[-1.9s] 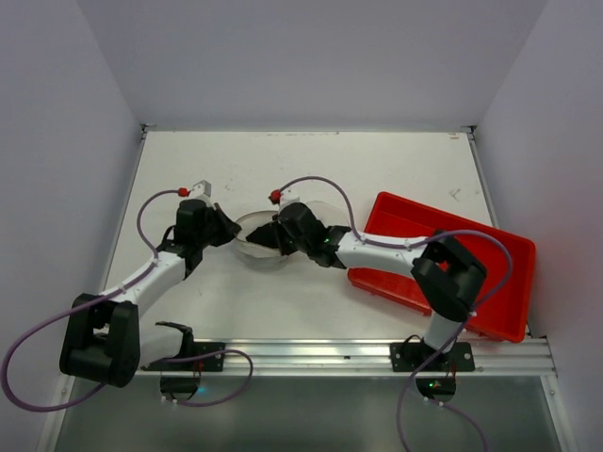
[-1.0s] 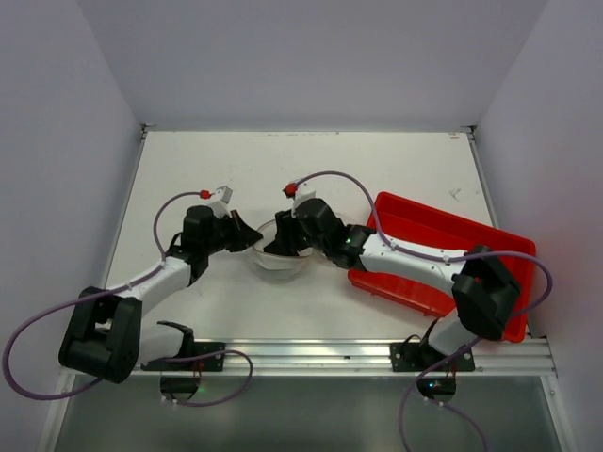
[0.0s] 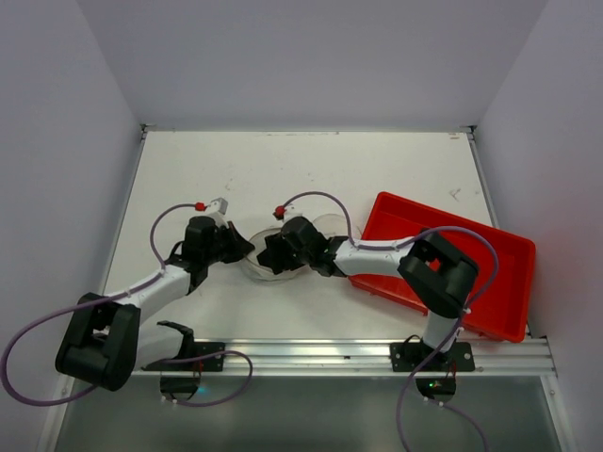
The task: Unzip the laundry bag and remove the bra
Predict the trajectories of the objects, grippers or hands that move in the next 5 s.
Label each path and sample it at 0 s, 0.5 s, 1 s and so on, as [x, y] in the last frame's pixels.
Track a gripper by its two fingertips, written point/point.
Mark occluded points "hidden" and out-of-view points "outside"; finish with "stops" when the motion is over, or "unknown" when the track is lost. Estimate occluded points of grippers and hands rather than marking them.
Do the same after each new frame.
white mesh laundry bag: [294, 248] [290, 246] [287, 247] [288, 248] [290, 246] [292, 239] [292, 241] [291, 244] [289, 234] [296, 239] [297, 237]
black bra: [275, 256] [274, 250] [277, 241] [280, 238] [278, 236] [280, 227] [279, 233] [278, 238] [280, 224] [281, 230] [280, 230]
robot's left gripper: [253, 246]/[253, 246] [251, 245]/[251, 245] [247, 241]/[247, 241] [255, 239]/[255, 239] [258, 241]/[259, 241] [252, 239]/[264, 238] [246, 234]/[264, 234] [250, 234]/[267, 233] [235, 208]/[257, 204] [236, 222]/[259, 218] [243, 237]/[263, 234]
robot's right gripper: [270, 263]/[290, 255] [278, 254]/[278, 254] [287, 234]/[287, 233] [290, 231]/[291, 231] [274, 233]/[274, 233] [277, 220]/[277, 219] [280, 232]/[280, 232] [278, 240]/[278, 240] [292, 224]/[292, 224] [289, 230]/[289, 230] [286, 225]/[286, 225]

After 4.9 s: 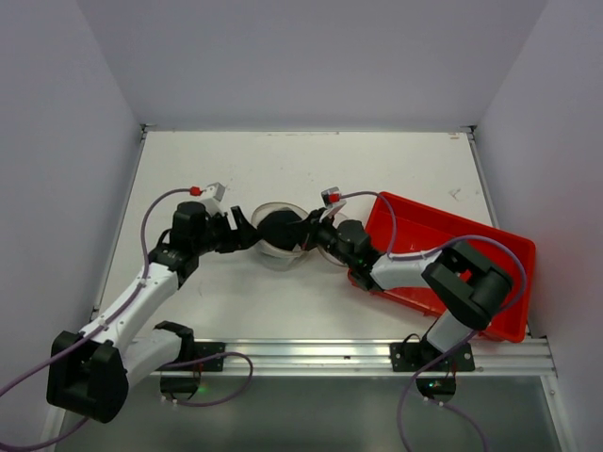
white mesh laundry bag: [297, 237] [296, 236] [298, 232] [295, 224] [291, 222] [290, 223] [297, 229] stops
black bra: [280, 230] [279, 228] [280, 221] [279, 215] [279, 215] [283, 208] [290, 191] [310, 175] [368, 160] [416, 195] [464, 218]
robot's left gripper: [242, 237]/[262, 234] [249, 233]/[262, 231] [254, 234]/[254, 234] [252, 236]/[252, 236] [251, 234]/[251, 234] [250, 232]/[250, 232] stops
robot's right gripper: [286, 225]/[286, 225] [284, 223]/[284, 223] [287, 209]/[287, 209] [285, 193]/[285, 193] [279, 199]/[279, 199] [286, 192]/[286, 192] [286, 180]/[286, 180] [300, 154]/[301, 154] [373, 132]/[373, 132] [432, 168]/[432, 168] [483, 194]/[483, 194]

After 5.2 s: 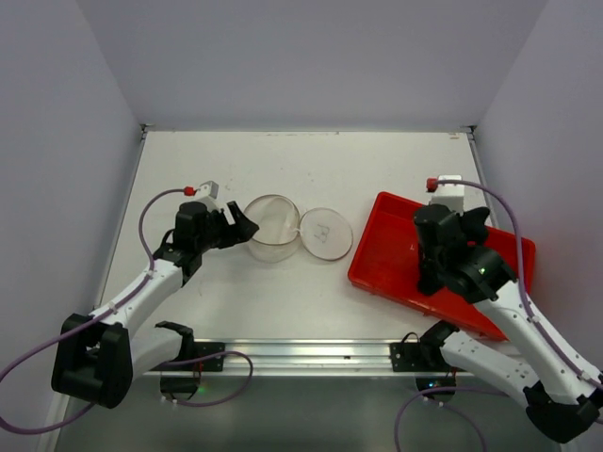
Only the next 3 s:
black bra: [449, 250] [428, 259] [413, 266] stops
robot's left gripper: [236, 231]/[257, 226] [227, 224]/[250, 218] [223, 223]/[249, 217] [236, 222]/[262, 223] [236, 215]/[261, 223] [245, 219]/[269, 228] [245, 219]/[269, 227]
robot's right gripper: [444, 221]/[444, 221] [411, 244]/[413, 244] [405, 231]/[439, 241] [314, 219]/[348, 212] [315, 224]/[349, 218] [324, 223]/[357, 217] [323, 225]/[355, 218]

